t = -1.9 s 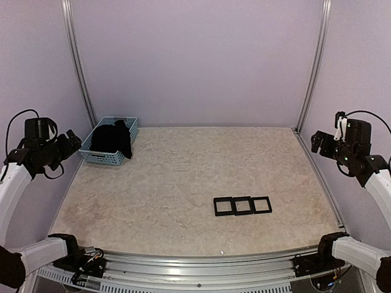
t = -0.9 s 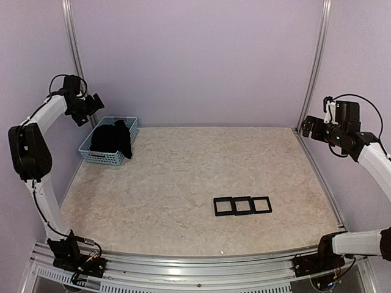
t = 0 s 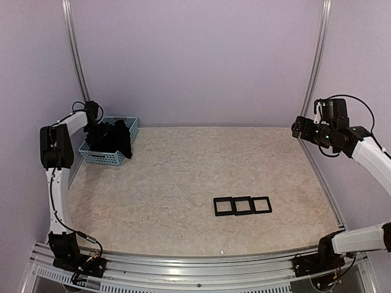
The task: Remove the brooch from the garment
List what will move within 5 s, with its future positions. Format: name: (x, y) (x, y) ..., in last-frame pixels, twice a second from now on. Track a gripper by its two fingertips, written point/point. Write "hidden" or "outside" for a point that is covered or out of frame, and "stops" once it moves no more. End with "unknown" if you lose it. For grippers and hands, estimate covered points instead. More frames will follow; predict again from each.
black T-shirt: (112, 139) (113, 138) (112, 129) (105, 99) (119, 79) (137, 130) (165, 159) (177, 167) stops
round orange brooch: hidden hidden hidden (82, 120) (102, 116) (109, 153) (135, 164) (147, 165) stops
round green brooch: hidden hidden hidden (83, 135) (114, 129) (115, 170) (135, 176) (145, 175) stops
robot's left gripper: (98, 148)/(112, 135) (106, 144)/(108, 143) (103, 120)/(104, 119) (101, 69)/(102, 68) (106, 34)/(107, 33) (138, 92)/(139, 91) (189, 145)/(211, 140) (123, 188)/(143, 172) (115, 190)/(128, 170) (123, 191)/(135, 174) (126, 194)/(137, 180)
robot's right gripper: (292, 127)/(314, 135) (298, 125)/(319, 135) (303, 124)/(324, 134) (303, 126)/(325, 134) (303, 128)/(324, 135) (302, 132)/(322, 138) (298, 140)/(317, 145) (245, 161)/(263, 158) (214, 162)/(231, 161) (207, 169)/(221, 169) (210, 172)/(223, 172)

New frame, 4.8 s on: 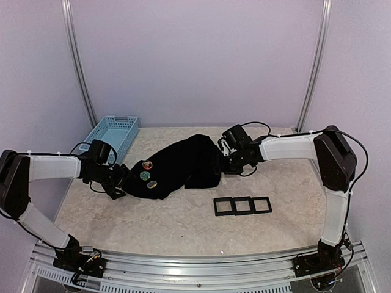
black T-shirt: (177, 167) (177, 167) (181, 163) (182, 133) (187, 112) (199, 111) (204, 127) (209, 145) (223, 154) (229, 161) (229, 161)
round orange brooch: (147, 165) (147, 165) (147, 163) (131, 117) hidden hidden hidden hidden hidden hidden hidden
round green brooch: (145, 175) (145, 175) (143, 172) (120, 120) (114, 84) (132, 82) (145, 87) (157, 92) (175, 117) (178, 128) (178, 128)
round blue and yellow brooch: (152, 184) (152, 184) (148, 180) (120, 131) (111, 97) (128, 95) (139, 97) (150, 100) (169, 125) (175, 137) (175, 137)
robot's left gripper: (125, 193)/(136, 178) (130, 196)/(138, 184) (133, 189)/(134, 189) (98, 112)/(98, 111) (86, 82)/(86, 81) (109, 83)/(110, 83) (115, 69)/(115, 69) (137, 78)/(137, 78) (160, 105)/(168, 100) (157, 108)/(172, 99) (170, 138)/(188, 124)
robot's right gripper: (210, 171)/(224, 171) (210, 176)/(221, 176) (218, 170)/(218, 170) (278, 74)/(278, 75) (299, 62)/(299, 62) (293, 66)/(294, 67) (296, 95)/(297, 95) (299, 124)/(300, 124) (293, 140)/(300, 141) (273, 129)/(293, 128) (229, 170)/(245, 163)

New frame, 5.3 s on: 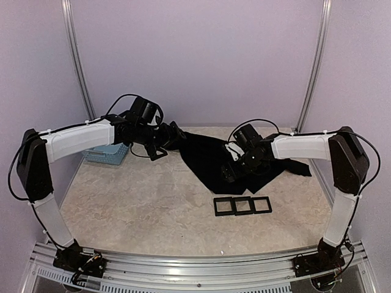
black T-shirt: (229, 161) (229, 161) (229, 160) (230, 159) (225, 164) (199, 186) stops
round green brooch: hidden hidden (178, 128) (178, 128) (177, 130) (169, 140) stops
round blue and yellow brooch: hidden hidden hidden (175, 137) (175, 137) hidden (159, 145) stops
robot's left gripper: (167, 153)/(185, 138) (164, 156)/(182, 139) (163, 157)/(181, 140) (155, 154)/(171, 136) (128, 140)/(143, 119) (124, 158)/(141, 137) (138, 219)/(162, 205) (127, 247)/(149, 232) (131, 244)/(151, 227) (140, 241)/(149, 235) (144, 215)/(144, 215)
robot's right gripper: (222, 178)/(237, 171) (218, 188)/(232, 181) (220, 190)/(230, 185) (218, 177)/(218, 177) (181, 176)/(182, 176) (147, 194)/(161, 180) (250, 163)/(273, 160) (288, 181)/(308, 187) (287, 185)/(305, 192) (289, 192)/(303, 199) (283, 206)/(297, 212)

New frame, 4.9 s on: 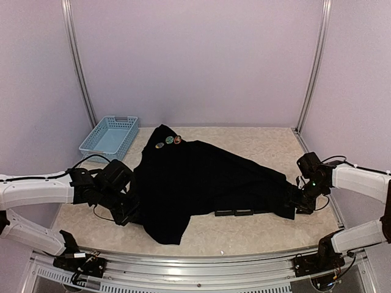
black T-shirt: (200, 184) (200, 183) (200, 182) (203, 171) (214, 146) (220, 114) (202, 121) (207, 141) (211, 142) (219, 154) (226, 182)
round orange brooch: (178, 140) (178, 140) (178, 140) (178, 140) hidden hidden hidden hidden hidden hidden (201, 149)
round green brooch: (169, 140) (169, 140) (169, 140) (169, 140) hidden hidden hidden hidden hidden hidden (191, 147)
round blue and yellow brooch: (159, 145) (159, 145) (159, 145) (159, 145) hidden hidden hidden hidden hidden hidden (179, 151)
robot's left gripper: (144, 216)/(145, 216) (141, 208)/(142, 208) (141, 204)/(141, 204) (135, 174)/(135, 173) (121, 91)/(121, 90) (87, 42)/(87, 42) (75, 24)/(75, 23) (106, 41)/(106, 40) (104, 35)/(105, 35) (147, 170)/(147, 170) (161, 223)/(163, 222)
robot's right gripper: (283, 206)/(297, 211) (286, 213)/(298, 216) (287, 212)/(293, 214) (287, 180)/(287, 180) (296, 104)/(296, 105) (326, 39)/(326, 40) (339, 35)/(340, 35) (303, 49)/(303, 49) (317, 41)/(318, 41) (318, 160)/(319, 160) (316, 197)/(316, 198)

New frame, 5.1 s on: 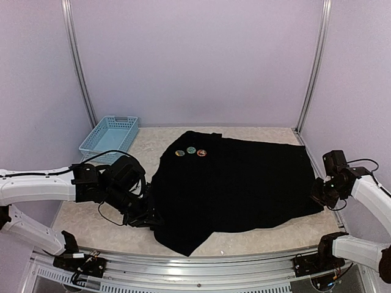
black T-shirt: (227, 186) (227, 186) (227, 186) (227, 186) (227, 186) (227, 185) (230, 175) (230, 172) stops
robot's left gripper: (160, 224)/(164, 222) (141, 197)/(160, 180) (145, 225)/(169, 214) (146, 238)/(169, 226) (151, 236)/(167, 228) (159, 233)/(159, 233) (154, 184)/(154, 184) (153, 172)/(154, 171) (150, 177)/(153, 174) (137, 158)/(149, 144) (147, 157)/(158, 146)
robot's right gripper: (315, 198)/(316, 199) (308, 184)/(325, 197) (300, 202)/(316, 214) (296, 209)/(307, 219) (296, 210)/(302, 215) (298, 212)/(299, 212) (298, 192)/(299, 192) (294, 179)/(294, 179) (287, 171)/(290, 174) (273, 153)/(287, 161) (248, 153)/(263, 157)

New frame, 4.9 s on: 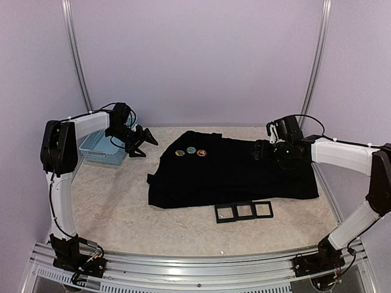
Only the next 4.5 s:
black T-shirt: (229, 171) (229, 171) (229, 171) (229, 171) (227, 172) (221, 175) (215, 177) (205, 183) stops
round orange brooch: (202, 153) (202, 153) (202, 153) (202, 153) (198, 155) (190, 162) (183, 168) (170, 178) stops
round green brooch: (191, 150) (191, 150) (191, 150) (191, 150) (188, 153) (179, 160) (171, 167) (158, 178) stops
round blue and yellow brooch: (180, 153) (180, 153) (180, 153) (180, 153) (176, 157) (168, 165) (160, 173) (147, 185) stops
robot's left gripper: (146, 156)/(158, 144) (155, 158)/(162, 151) (160, 161)/(166, 156) (159, 159)/(165, 155) (164, 157)/(164, 157) (155, 163)/(155, 163) (143, 177)/(143, 177) (129, 193)/(129, 193) (113, 163)/(128, 150) (118, 159)/(132, 147)
robot's right gripper: (251, 152)/(266, 156) (241, 157)/(256, 159) (242, 158)/(256, 159) (246, 159)/(260, 161) (249, 158)/(264, 160) (246, 160)/(261, 162) (232, 165)/(247, 164) (222, 169)/(238, 165) (199, 158)/(215, 153) (170, 172)/(182, 166)

